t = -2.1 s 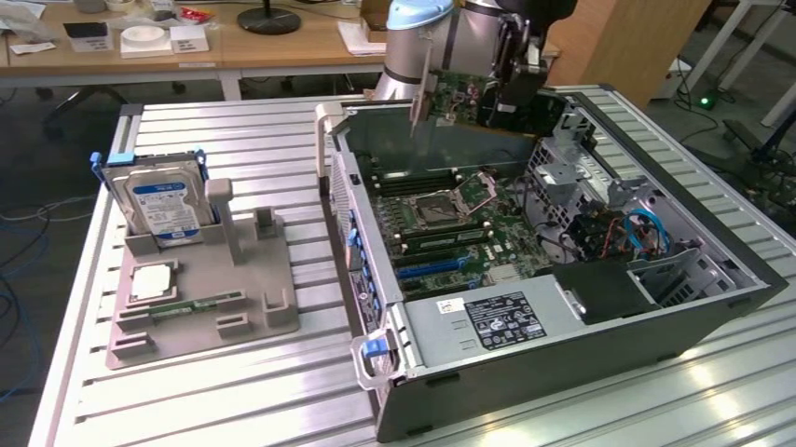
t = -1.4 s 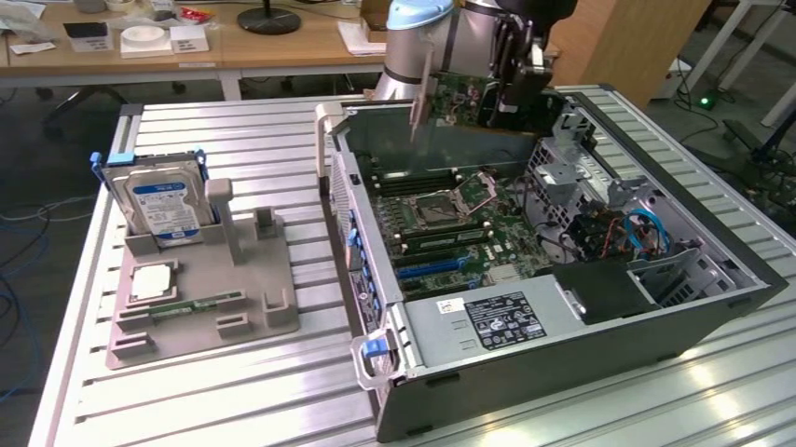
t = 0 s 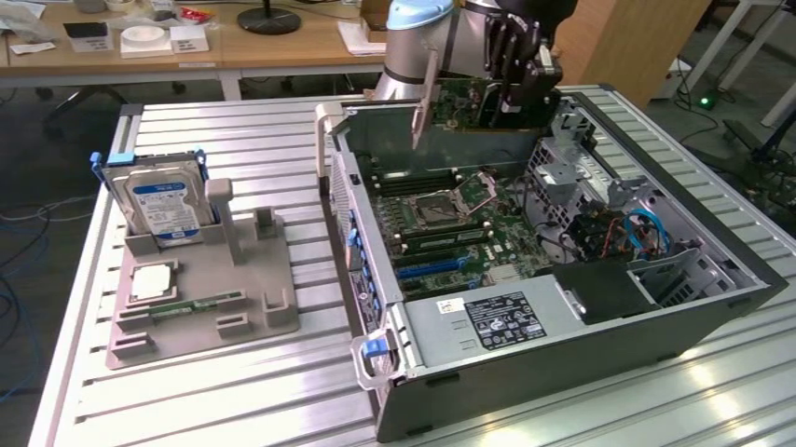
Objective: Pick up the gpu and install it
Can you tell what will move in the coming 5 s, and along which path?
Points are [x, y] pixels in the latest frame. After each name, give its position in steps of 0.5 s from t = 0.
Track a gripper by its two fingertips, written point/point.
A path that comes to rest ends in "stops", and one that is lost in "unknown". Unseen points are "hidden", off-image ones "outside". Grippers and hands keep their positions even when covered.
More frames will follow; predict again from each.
green graphics card: [484, 104] [484, 106] [484, 108] [484, 110] [485, 113] [485, 114] [485, 116] [485, 118] [484, 120] stops
gripper: [493, 117]/[498, 126] [492, 117]/[499, 126] [494, 118]/[501, 127] [495, 120]/[502, 130] [495, 123]/[502, 132] [495, 124]/[501, 133] [494, 126]/[501, 135] [494, 128]/[500, 137] [493, 130]/[500, 139] stops

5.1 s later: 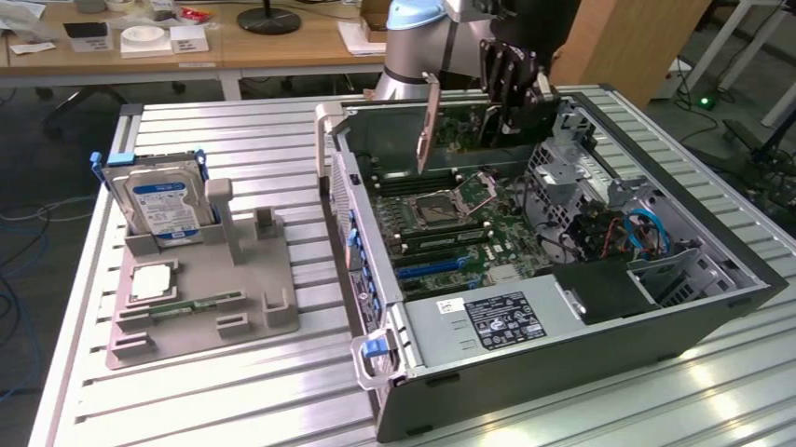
green graphics card: [484, 125] [483, 130] [483, 137] [481, 143] [477, 150] [474, 156] [470, 162] [465, 168] [461, 174] [457, 179] [454, 184]
gripper: [493, 136]/[499, 145] [492, 141]/[499, 151] [493, 149]/[499, 158] [491, 152]/[497, 161] [488, 157]/[494, 167] [485, 163]/[491, 173] [480, 169]/[486, 179] [470, 176]/[475, 186] [464, 182]/[469, 192] [461, 187]/[467, 197] [462, 190]/[467, 199]

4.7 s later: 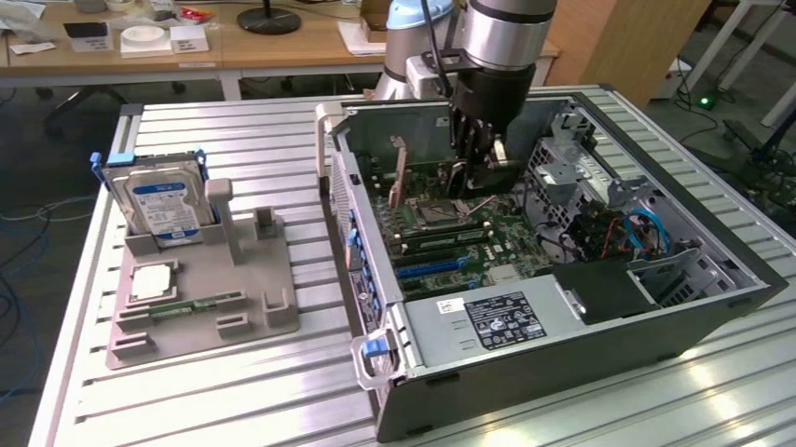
green graphics card: [455, 181] [454, 185] [453, 190] [451, 194] [452, 198] [453, 201] [453, 205] [452, 209] [451, 214] [449, 217] [448, 219]
gripper: [461, 187]/[466, 197] [462, 192]/[467, 202] [459, 195]/[464, 205] [458, 199]/[463, 209] [460, 204]/[465, 214] [461, 207]/[466, 218] [459, 211]/[464, 221] [458, 215]/[463, 226] [457, 218]/[462, 229] stops

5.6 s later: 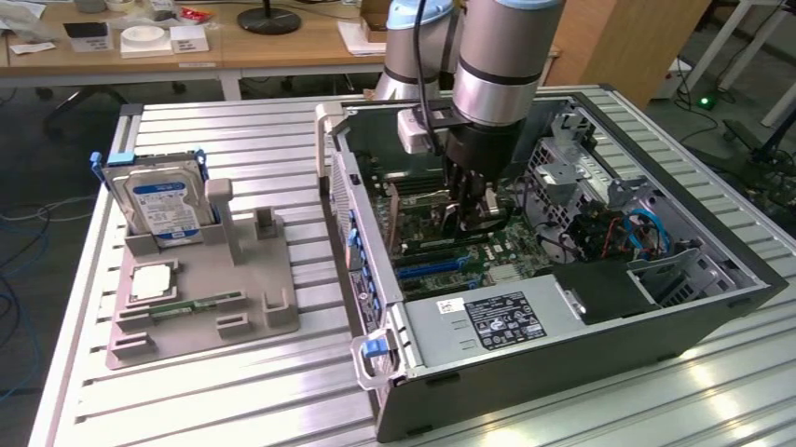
green graphics card: [448, 222] [446, 225] [445, 227] [443, 229] [442, 232] [440, 236] [439, 239] [437, 242] [435, 244] stops
gripper: [455, 226]/[460, 237] [455, 227]/[460, 238] [454, 230]/[459, 240] [452, 232]/[457, 243] [451, 235]/[456, 246] [450, 239]/[455, 250] [447, 242]/[451, 253] [444, 245]/[449, 256] [441, 247]/[445, 258] stops

